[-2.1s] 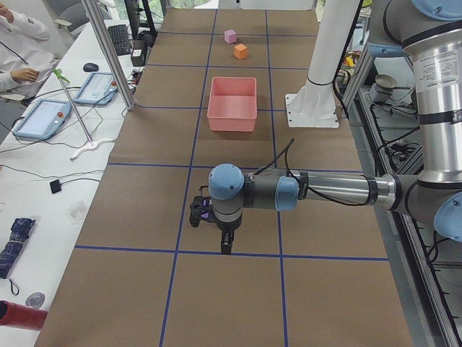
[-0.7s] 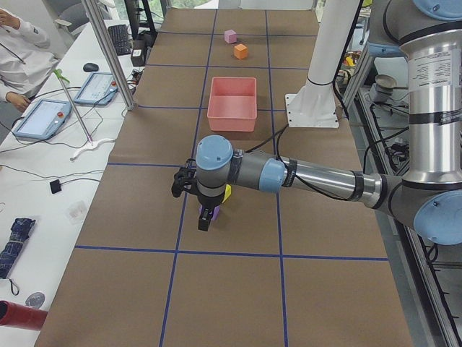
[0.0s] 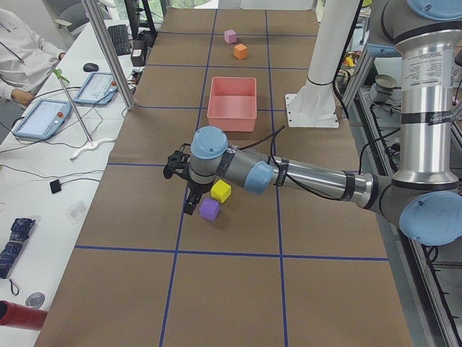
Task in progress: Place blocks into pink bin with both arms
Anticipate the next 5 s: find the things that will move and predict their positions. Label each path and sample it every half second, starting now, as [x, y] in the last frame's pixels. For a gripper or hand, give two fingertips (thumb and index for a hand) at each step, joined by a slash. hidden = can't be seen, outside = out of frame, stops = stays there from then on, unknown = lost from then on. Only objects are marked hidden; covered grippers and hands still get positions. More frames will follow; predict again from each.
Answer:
purple block: [209, 209] [209, 209] [209, 209] [209, 209] [209, 209] [203, 198] [195, 184] [202, 155] [218, 116] [232, 92] [238, 101]
robot's left gripper: [190, 211]/[202, 189] [194, 213]/[202, 193] [200, 212]/[207, 193] [202, 214]/[209, 196] [205, 216]/[213, 198] [207, 216]/[212, 204] [199, 202]/[204, 190] [186, 154]/[190, 142] [208, 112]/[210, 103] [234, 95]/[234, 87] [232, 95]/[235, 84]
robot's right gripper: outside outside [226, 0]/outside [226, 0]/outside [226, 0]/outside [226, 0]/outside [226, 0]/outside [226, 1]/outside [225, 6]/outside [224, 14]/[221, 9] [232, 21]/[227, 17]

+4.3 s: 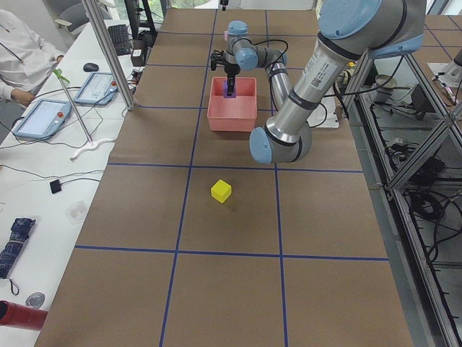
purple block: [230, 90] [236, 98] [242, 107] [248, 114] stops
orange block: hidden hidden hidden [240, 51] [240, 51] [236, 52] [231, 53] [230, 58] [231, 69] [231, 78] [230, 85]
human hand on the right: [60, 57]/[58, 61] [60, 57]/[58, 61] [60, 57]/[58, 61] [60, 57]/[58, 61] [59, 57]/[58, 60] [52, 50]/[49, 54] [44, 44]/[41, 48] [31, 33]/[28, 35] [15, 19]/[12, 18] [10, 15]/[7, 12] [28, 31]/[26, 30]
robot's left gripper: [228, 97]/[229, 89] [236, 93]/[237, 82] [217, 111]/[224, 100] [211, 119]/[218, 108] [211, 119]/[218, 108] [211, 120]/[218, 108] [205, 124]/[214, 112] [197, 151]/[210, 139] [200, 175]/[213, 162] [205, 182]/[218, 169] [209, 191]/[222, 177]
robot's right gripper: [224, 11]/[221, 5] [228, 19]/[224, 15] [236, 28]/[230, 24] [239, 43]/[234, 38] [243, 52]/[237, 46] [243, 54]/[238, 49] [235, 56]/[232, 51] [226, 54]/[226, 49] [229, 63]/[231, 58] [231, 74]/[234, 66] [229, 68]/[231, 60]

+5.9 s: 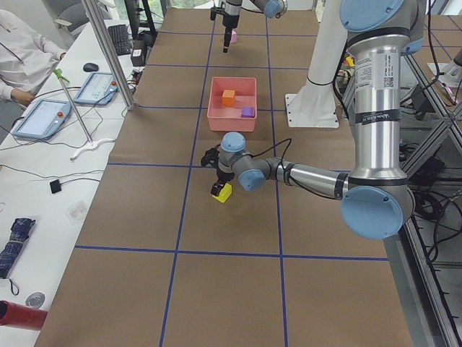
yellow block: [221, 191] [221, 189] [221, 187] [222, 178] [221, 141] [221, 103] [220, 102] [219, 118] stops
robot's left gripper: [217, 195]/[228, 181] [216, 197]/[227, 184] [214, 199]/[223, 187] [215, 187]/[223, 177] [209, 141]/[215, 131] [216, 106]/[219, 96] [217, 95]/[220, 85] [216, 101]/[222, 89] stops
robot's right gripper: [225, 53]/[226, 45] [225, 53]/[226, 45] [223, 49]/[223, 41] [217, 37]/[216, 29] [217, 24]/[214, 17] [221, 15]/[216, 9] [223, 17]/[217, 11] [231, 20]/[225, 14] [232, 25]/[226, 19] [232, 33]/[227, 27] [233, 36]/[228, 30]

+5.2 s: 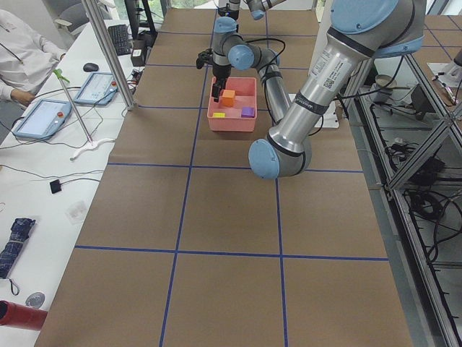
pink block: hidden hidden hidden [216, 35] [223, 55] [229, 76] [230, 96] [232, 110] stops
robot's left gripper: [216, 102]/[223, 90] [216, 105]/[223, 93] [203, 123]/[213, 112] [189, 153]/[203, 140] [186, 189]/[200, 173] [186, 196]/[200, 178] [186, 196]/[200, 178] [188, 200]/[202, 182] [200, 221]/[211, 199] [210, 242]/[218, 217] [212, 240]/[219, 215]
robot's right gripper: [233, 38]/[228, 32] [231, 39]/[228, 35] [220, 39]/[218, 35] [217, 37]/[216, 33] [221, 55]/[223, 50] [229, 78]/[231, 73] [231, 87]/[235, 79] [225, 80]/[228, 71] [212, 56]/[212, 48] [207, 31]/[205, 24] [216, 12]/[212, 4]

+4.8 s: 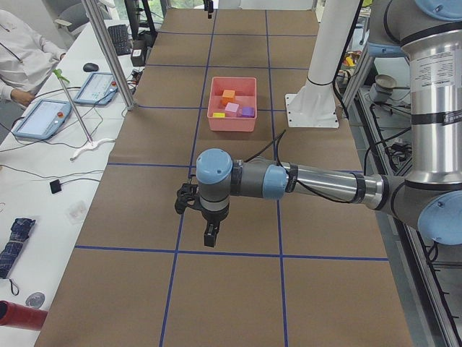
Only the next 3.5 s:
robot's right gripper: [209, 20]/[206, 12] [225, 8]/[221, 1] [238, 3]/outside stops

